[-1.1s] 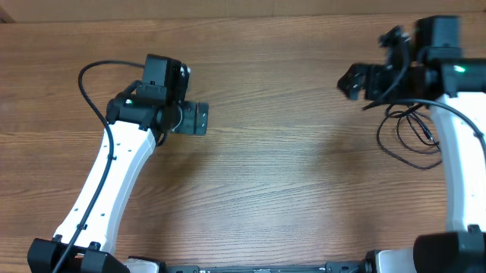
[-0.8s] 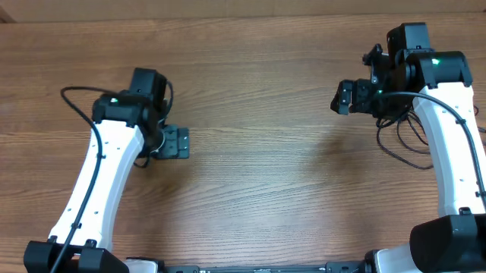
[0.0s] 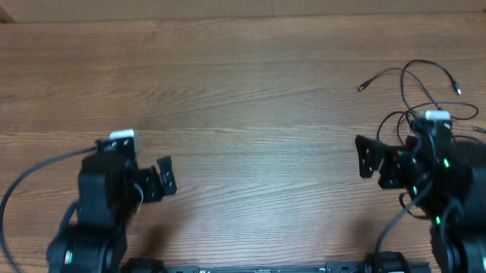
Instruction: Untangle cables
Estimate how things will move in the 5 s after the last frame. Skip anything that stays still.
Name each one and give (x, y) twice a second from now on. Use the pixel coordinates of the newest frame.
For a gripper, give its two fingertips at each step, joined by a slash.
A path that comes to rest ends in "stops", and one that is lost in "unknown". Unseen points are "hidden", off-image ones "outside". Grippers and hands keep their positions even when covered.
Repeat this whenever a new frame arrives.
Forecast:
robot's left gripper: (126, 166)/(169, 160) (123, 168)/(167, 163) (123, 169)/(167, 163) (123, 169)/(168, 164) (123, 169)/(168, 164) (123, 169)/(168, 164) (123, 169)/(168, 164) (123, 169)/(168, 164) (119, 173)/(163, 167) (122, 162)/(163, 158) (131, 160)/(172, 160)
robot's right gripper: (360, 140)/(405, 140) (363, 150)/(409, 150) (364, 149)/(411, 148) (369, 167)/(419, 159) (358, 148)/(404, 140) (340, 157)/(381, 148) stops

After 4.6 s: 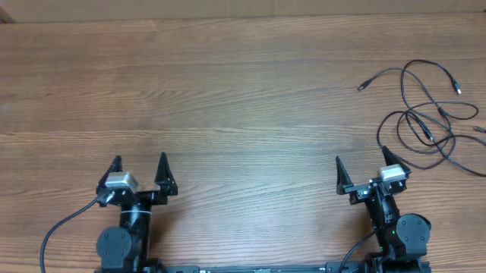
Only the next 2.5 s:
robot's left gripper: (122, 156)/(163, 153) (132, 160)/(173, 161) stops

